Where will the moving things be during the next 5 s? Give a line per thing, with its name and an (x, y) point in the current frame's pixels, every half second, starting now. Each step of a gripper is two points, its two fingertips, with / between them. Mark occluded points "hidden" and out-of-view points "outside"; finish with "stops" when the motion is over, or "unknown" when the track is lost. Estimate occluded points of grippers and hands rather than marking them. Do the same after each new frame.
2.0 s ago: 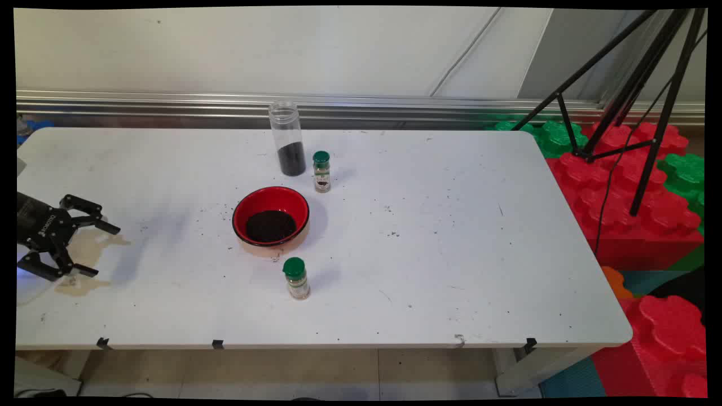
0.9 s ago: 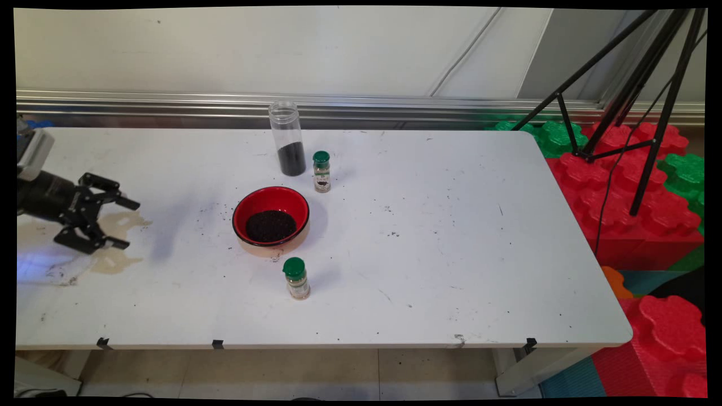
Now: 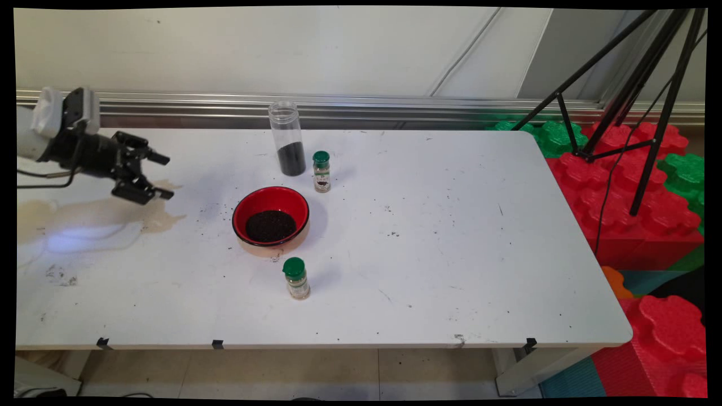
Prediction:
black two-finger gripper: (169, 160)/(174, 195) (185, 140)/(195, 172) (207, 136)/(216, 167) (230, 134)/(238, 163) (253, 131)/(259, 159) (263, 131)/(269, 160) (271, 133)/(274, 161) (277, 133)/(280, 161) (283, 134)/(286, 160) (288, 135)/(290, 160) (292, 136)/(287, 158)

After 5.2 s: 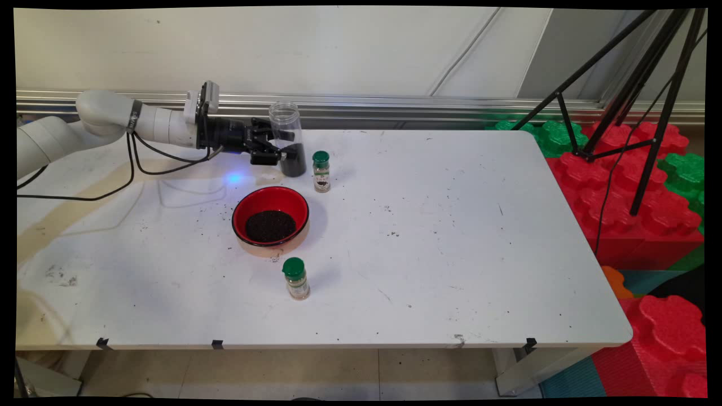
clear jar of dark grains: (289, 140) (289, 141) (286, 141) (284, 142) (280, 148) (276, 155) (273, 162) (271, 163) (272, 160) (273, 157) (273, 154)
black two-finger gripper: (293, 136)/(287, 157) (293, 139)/(285, 156) (292, 136)/(284, 156) (291, 136)/(283, 158) (288, 140)/(285, 165) (287, 144)/(283, 171) (286, 149)/(281, 176) (284, 150)/(279, 175) (284, 148)/(278, 169) (285, 146)/(278, 159) (286, 144)/(280, 149)

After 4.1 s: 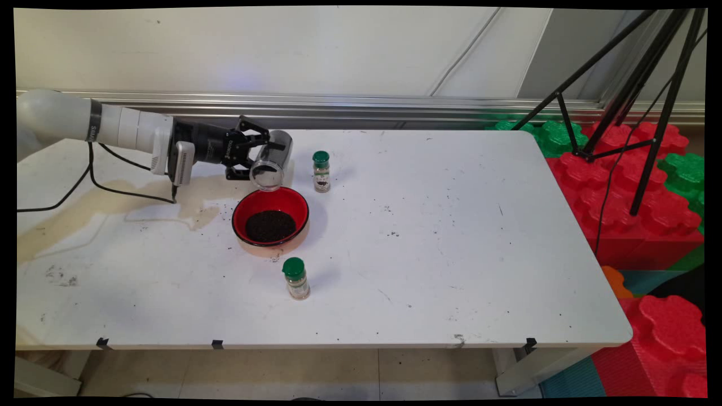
clear jar of dark grains: (272, 159) (273, 156) (274, 153) stops
black two-finger gripper: (284, 148)/(278, 167) (285, 146)/(279, 157) (286, 144)/(280, 147) (287, 142)/(281, 139) (287, 140)/(280, 135) (288, 139)/(280, 132) (288, 138)/(280, 131) (288, 138)/(279, 130) (287, 138)/(279, 131) stops

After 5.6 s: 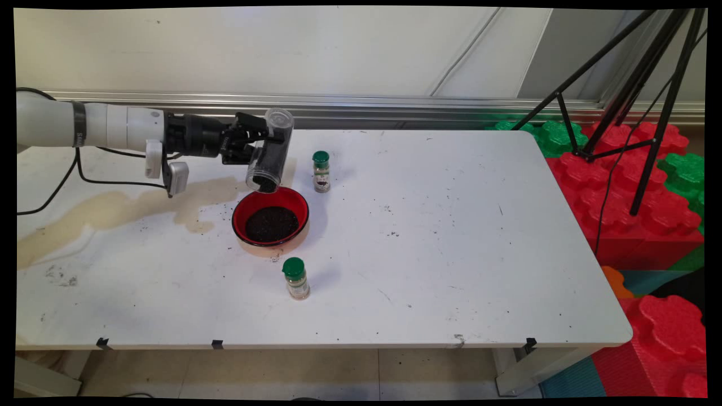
clear jar of dark grains: (272, 150) (267, 148) (264, 142) (258, 133) (247, 120) (235, 112) (221, 116) (212, 128) (209, 140) (211, 149) (212, 157)
black two-finger gripper: (283, 142)/(275, 141) (279, 135)/(272, 150) (275, 126)/(270, 153) (267, 119)/(265, 148) (254, 110)/(256, 137) (243, 108)/(246, 130) (231, 116)/(230, 134) (219, 126)/(215, 146) (214, 136)/(212, 158) (215, 145)/(213, 167) (215, 152)/(214, 175)

